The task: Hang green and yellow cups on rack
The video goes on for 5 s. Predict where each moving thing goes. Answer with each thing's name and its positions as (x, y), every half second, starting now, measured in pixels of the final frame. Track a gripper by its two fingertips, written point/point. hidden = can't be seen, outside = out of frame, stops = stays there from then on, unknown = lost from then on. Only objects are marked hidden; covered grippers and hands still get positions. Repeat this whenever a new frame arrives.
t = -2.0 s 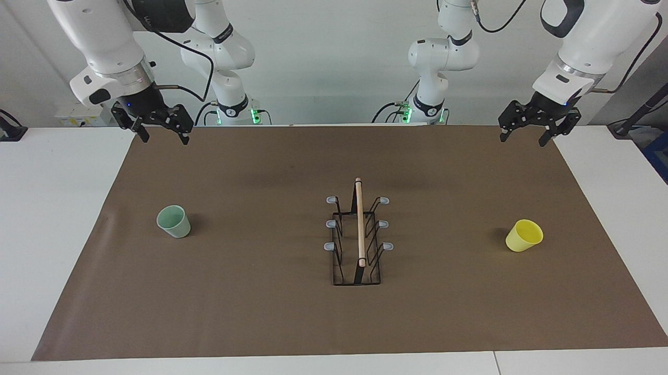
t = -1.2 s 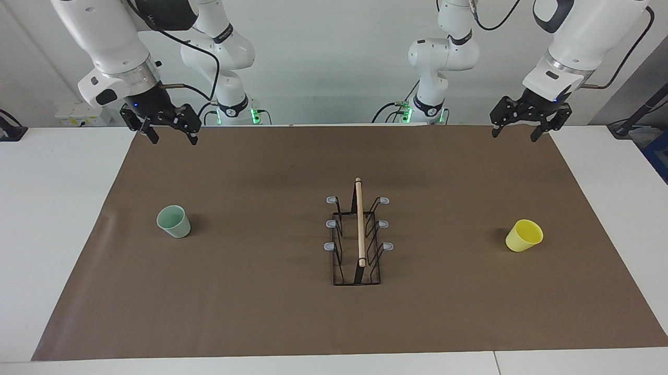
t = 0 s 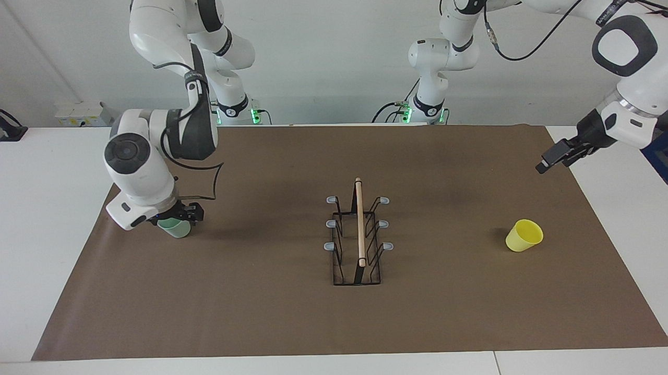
green cup: (173, 221) (173, 221) (173, 221) (173, 221) (173, 221) (173, 221) (172, 221) (172, 221) (173, 220) (181, 221) (200, 210)
robot's left gripper: (544, 174)/(565, 166) (558, 197)/(564, 178) (574, 214)/(570, 192) (579, 230)/(557, 206) (569, 232)/(544, 212) (550, 230)/(523, 212) (536, 236)/(509, 221) (538, 242)/(509, 229) (534, 247)/(504, 235) (534, 249)/(503, 236) (528, 252)/(504, 241)
robot's right gripper: (158, 225)/(193, 224) (183, 246)/(212, 232) (182, 241)/(195, 216) (191, 237)/(193, 210) (187, 235)/(189, 209) (181, 235)/(183, 211) (175, 238)/(177, 214) (175, 238)/(177, 214) (170, 238)/(172, 216) (179, 239)/(182, 223) (196, 226)/(205, 210)

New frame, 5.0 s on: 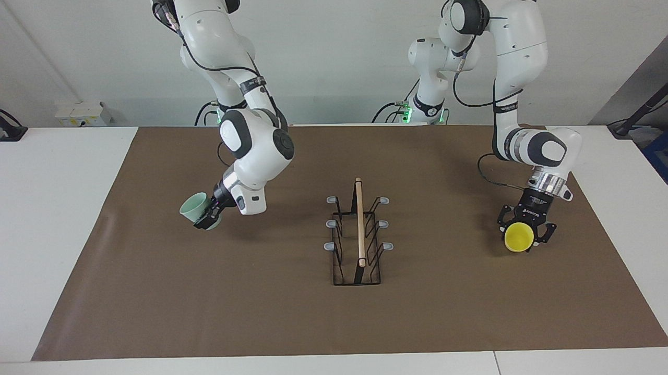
green cup: (199, 210) (226, 196) (260, 190) (286, 188) (305, 184) (311, 182) (320, 177) (328, 181) (329, 185) (331, 189) (334, 194)
yellow cup: (519, 237) (539, 238) (568, 228) (581, 212) (587, 196) (582, 180) (567, 178) (529, 181) (500, 182) (472, 182) (439, 179)
robot's left gripper: (528, 252)/(504, 241) (550, 255)/(524, 244) (586, 243)/(555, 235) (600, 225)/(567, 219) (610, 210)/(577, 204) (600, 194)/(571, 189) (559, 193)/(542, 187) (527, 195)/(519, 188) (490, 196)/(491, 188) (465, 195)/(472, 186) (437, 190)/(447, 180)
robot's right gripper: (196, 226)/(205, 210) (219, 209)/(233, 194) (251, 204)/(268, 188) (283, 206)/(302, 188) (305, 199)/(322, 179) (311, 198)/(327, 179) (326, 191)/(342, 171) (328, 198)/(343, 178) (328, 200)/(343, 181) (333, 201)/(347, 183) (335, 207)/(348, 189)

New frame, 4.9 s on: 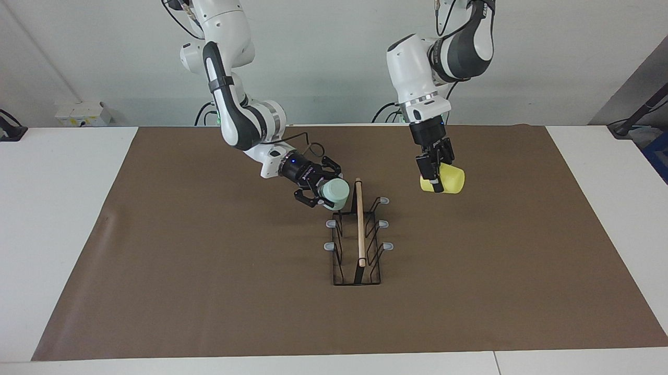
green cup: (334, 193) (334, 200) (333, 209) stops
yellow cup: (443, 179) (420, 179) (411, 186) (397, 195) (388, 199) (383, 201) (382, 209) stops
robot's left gripper: (442, 192)/(451, 182) (418, 192)/(430, 182) (409, 199)/(422, 189) (395, 208)/(408, 198) (383, 209)/(396, 199) (382, 207)/(397, 195) (386, 205)/(406, 189) (408, 202)/(436, 185) (431, 187)/(466, 179) (475, 160)/(512, 161) (500, 140)/(537, 142)
robot's right gripper: (334, 205)/(348, 187) (333, 212)/(347, 194) (327, 214)/(346, 189) (300, 212)/(324, 190) (262, 223)/(286, 205) (231, 230)/(254, 211) (219, 234)/(243, 214) (213, 234)/(235, 213) (200, 223)/(221, 201) (167, 199)/(200, 181) (139, 154)/(179, 150)

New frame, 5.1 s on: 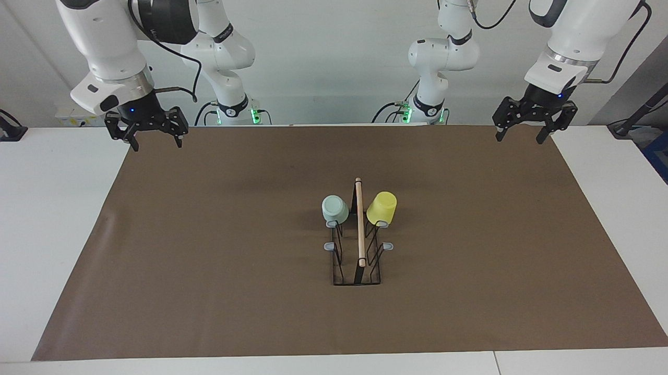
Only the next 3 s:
robot's left gripper: (501, 138)/(539, 140) (513, 130)/(551, 132) (505, 130)/(542, 133) stops
robot's right gripper: (138, 148)/(178, 145) (137, 128)/(175, 129) (132, 128)/(171, 129) (134, 128)/(173, 128) (134, 129)/(174, 129) (132, 129)/(171, 129) (138, 128)/(177, 128)

